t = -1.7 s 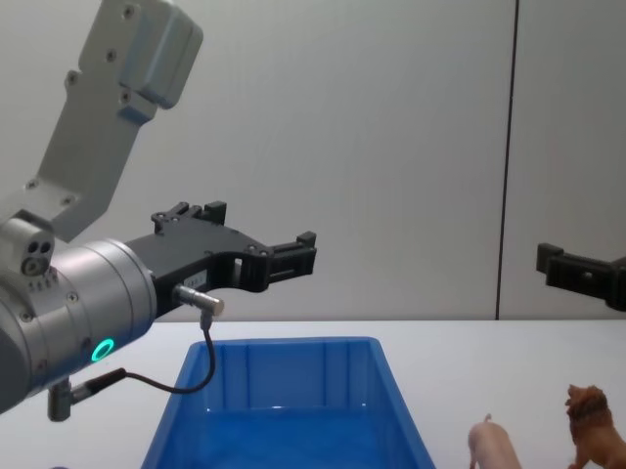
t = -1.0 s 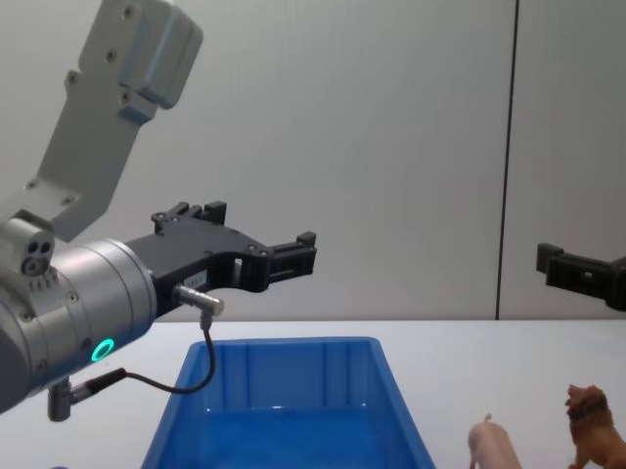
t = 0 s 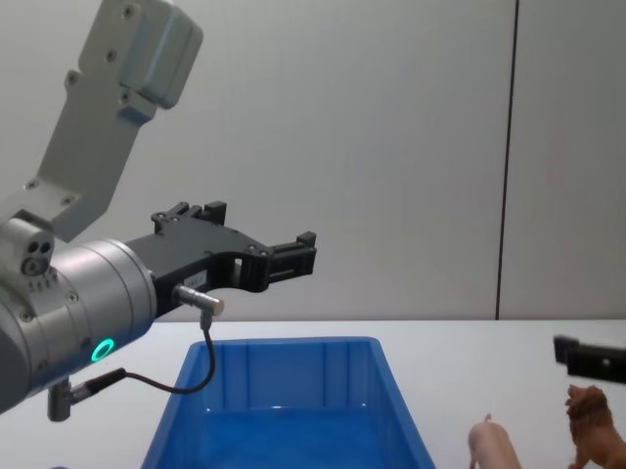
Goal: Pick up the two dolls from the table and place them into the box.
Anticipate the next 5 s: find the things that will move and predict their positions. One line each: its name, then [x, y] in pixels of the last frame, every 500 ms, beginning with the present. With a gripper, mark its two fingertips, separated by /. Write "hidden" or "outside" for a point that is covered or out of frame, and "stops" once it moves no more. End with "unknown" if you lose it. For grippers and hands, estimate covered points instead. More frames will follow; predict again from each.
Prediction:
brown toy lion: [601, 436] [601, 436] [589, 418] [559, 374] [529, 329] [459, 308] [363, 302] [309, 376] [266, 435] stops
right gripper: [560, 350]/[624, 327] [561, 411]/[624, 390] [553, 430]/[611, 411] [532, 387]/[575, 370] [510, 344]/[538, 330] [444, 322]/[465, 310] [348, 315]/[368, 304] [342, 323]/[387, 307] [351, 337]/[418, 316] [414, 375]/[485, 350] [438, 418]/[509, 393]

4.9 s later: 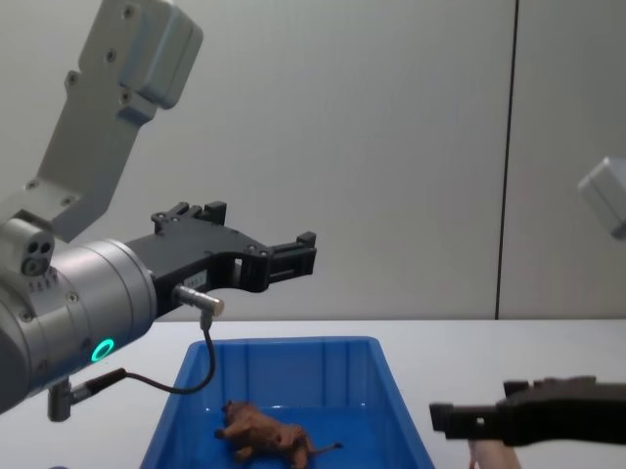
brown toy lion: [266, 435] [266, 435] [266, 435] [266, 435] [266, 435] [254, 434] [248, 435] stops
pink toy pig: [495, 453] [491, 439] [487, 425] [483, 411] [416, 308] [323, 423] [303, 438] stops
left gripper: [308, 244]/[218, 210] [308, 244]/[218, 210] [308, 244]/[218, 210] [308, 244]/[218, 210] [308, 244]/[218, 210] [308, 244]/[218, 210] [308, 244]/[218, 210] [304, 248]/[214, 213] [263, 275]/[170, 242] [177, 330]/[76, 301] [129, 400]/[30, 371]
right gripper: [436, 417]/[510, 391] [447, 422]/[509, 400] [458, 427]/[508, 409] [468, 432]/[508, 418] [401, 326]/[438, 313] [310, 320]/[357, 306] [321, 334]/[384, 314] [383, 343]/[448, 318] [418, 348]/[482, 320] [430, 350]/[494, 320] [432, 350]/[496, 320]

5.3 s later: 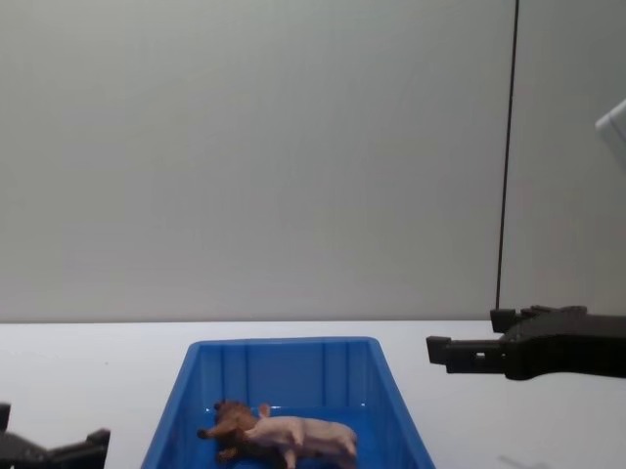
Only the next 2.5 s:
dark blue toy: hidden [59, 467] [59, 467] [83, 461] [145, 443] [207, 426]
left gripper: [101, 442]/[3, 413] [102, 464]/[5, 456] outside outside outside [271, 305]/[205, 275]

